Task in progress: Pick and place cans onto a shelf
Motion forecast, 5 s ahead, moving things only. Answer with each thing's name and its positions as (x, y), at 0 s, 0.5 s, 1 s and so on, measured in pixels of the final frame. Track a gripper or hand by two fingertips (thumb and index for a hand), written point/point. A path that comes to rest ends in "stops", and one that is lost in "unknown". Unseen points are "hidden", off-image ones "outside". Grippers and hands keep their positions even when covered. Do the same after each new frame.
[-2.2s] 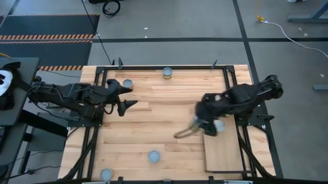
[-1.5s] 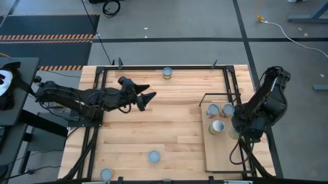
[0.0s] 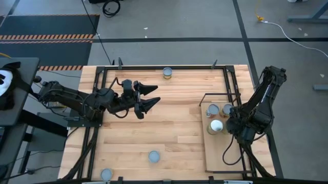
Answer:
short can with yellowish label: (167, 73) (167, 73) (167, 73) (167, 73) hidden hidden hidden hidden (177, 116) hidden (217, 144)
robot's left gripper: (157, 86)/(159, 97) (157, 85)/(160, 96) (143, 78)/(146, 89) (125, 86)/(129, 96) (121, 88)/(125, 98) (119, 77)/(125, 86) (119, 76)/(126, 84) (123, 81)/(129, 89) (128, 83)/(131, 94) stops
robot's right gripper: (231, 133)/(229, 120) (234, 133)/(232, 120) (203, 120)/(206, 107) (158, 101)/(163, 92) (158, 89)/(161, 81) (167, 79)/(168, 72) (167, 77)/(167, 74) (167, 80)/(167, 80) (188, 130)/(188, 130) (218, 151)/(218, 150) (219, 148)/(219, 147)

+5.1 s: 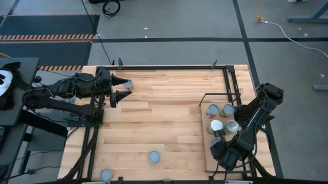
short silver can: (154, 156) (154, 156) (154, 156) (154, 156) (154, 156) (154, 156) (154, 157) (153, 158) (153, 157) (153, 152) (154, 148)
robot's left gripper: (128, 81)/(131, 91) (128, 80)/(132, 90) (128, 80)/(132, 90) (128, 80)/(132, 90) (128, 80)/(132, 90) (128, 80)/(132, 90) (126, 81)/(130, 91) (128, 87)/(130, 96) (128, 88)/(130, 98) (128, 88)/(130, 98) (113, 81)/(111, 93)
robot's right gripper: (218, 151)/(217, 150) (216, 151)/(215, 149) (218, 154)/(218, 150) (214, 154)/(213, 150) (183, 148)/(180, 143) (165, 151)/(161, 147) (158, 160)/(154, 157) (159, 165)/(155, 162) (158, 166)/(154, 162) (159, 163)/(154, 159) (155, 155)/(155, 155)

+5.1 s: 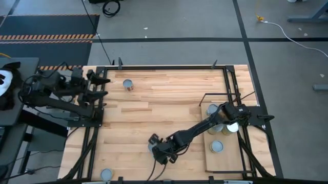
short silver can: (154, 147) hidden hidden hidden hidden hidden hidden hidden hidden hidden (235, 162)
robot's left gripper: (111, 81)/(108, 92) (109, 76)/(108, 89) (115, 72)/(115, 87) (118, 67)/(120, 81) (118, 65)/(119, 78) (117, 64)/(119, 78) (119, 68)/(120, 82) (117, 65)/(118, 79) (119, 66)/(119, 80) (118, 77)/(112, 93) (134, 106)/(127, 119)
robot's right gripper: (156, 151)/(156, 151) (193, 139)/(193, 139) (231, 146)/(232, 146) (228, 149)/(228, 148) (226, 146)/(228, 145) (227, 145)/(230, 143) (232, 160)/(233, 154) (228, 154)/(231, 152) (231, 153)/(232, 153) (237, 163)/(238, 163) (233, 155)/(233, 155)

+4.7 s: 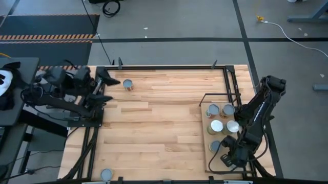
can with red and white label: (128, 85) (128, 85) (128, 85) hidden (128, 85) (134, 85) (147, 87) (153, 88) stops
robot's left gripper: (121, 83)/(113, 98) (135, 118)/(129, 129) (129, 102)/(134, 112) (129, 91)/(136, 95) (121, 75)/(126, 76) (119, 82)/(119, 82) (150, 83)/(150, 83) (160, 78)/(160, 78) (129, 59)/(129, 59) (116, 64)/(116, 64) (112, 60)/(112, 60)
robot's right gripper: (234, 160)/(234, 160) (224, 152)/(224, 152) (193, 139)/(193, 139) (176, 136)/(176, 136) (169, 142)/(169, 142) (162, 103)/(162, 103) (165, 80)/(166, 77) (167, 84)/(167, 74) (148, 78)/(152, 67) (144, 86)/(149, 76) (149, 89)/(153, 79)

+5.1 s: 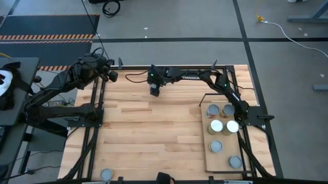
can with red and white label: (153, 87) (152, 88) (148, 85) (168, 91) (191, 101) (219, 126) (229, 152) (230, 152) (232, 151) (231, 146) (232, 145)
human hand: (171, 183)/(172, 179) (169, 183)/(168, 177) (166, 183)/(164, 179) outside outside outside outside outside outside outside outside
robot's left gripper: (112, 60)/(112, 60) (114, 60)/(114, 60) (116, 61)/(116, 61) (115, 56)/(116, 56) (124, 50)/(124, 50) (139, 62)/(139, 62) (142, 86)/(142, 86) (140, 96)/(140, 96) (141, 91)/(141, 91) (149, 96)/(149, 96) (149, 95)/(149, 95)
robot's right gripper: (151, 90)/(155, 80) (153, 91)/(154, 82) (150, 89)/(150, 82) (158, 86)/(157, 80) (195, 105)/(192, 98) (227, 128)/(223, 121) (236, 154)/(231, 147) (235, 155)/(231, 147) (239, 153)/(234, 146) (236, 148)/(232, 141) (238, 149)/(233, 140)

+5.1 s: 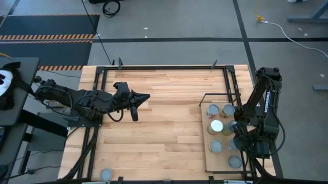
short silver can: (107, 175) (107, 175) (107, 175) (107, 175) (107, 175) (107, 175) hidden hidden hidden (142, 165) (143, 165)
robot's left gripper: (149, 95)/(149, 95) (150, 96)/(150, 96) (150, 97)/(150, 98) (146, 115)/(146, 115) (106, 144)/(108, 148) (99, 160)/(98, 168) (94, 170)/(92, 177) (97, 174)/(95, 182) (111, 169)/(111, 175) (137, 148)/(137, 154) (124, 141)/(124, 146)
robot's right gripper: (240, 149)/(234, 139) (239, 148)/(234, 138) (244, 149)/(239, 140) (251, 148)/(247, 138) (196, 137)/(197, 127) (168, 138)/(168, 129) (162, 130)/(163, 121) (164, 131)/(165, 122) (165, 133)/(166, 124) (168, 140)/(167, 131) (165, 159)/(163, 149)

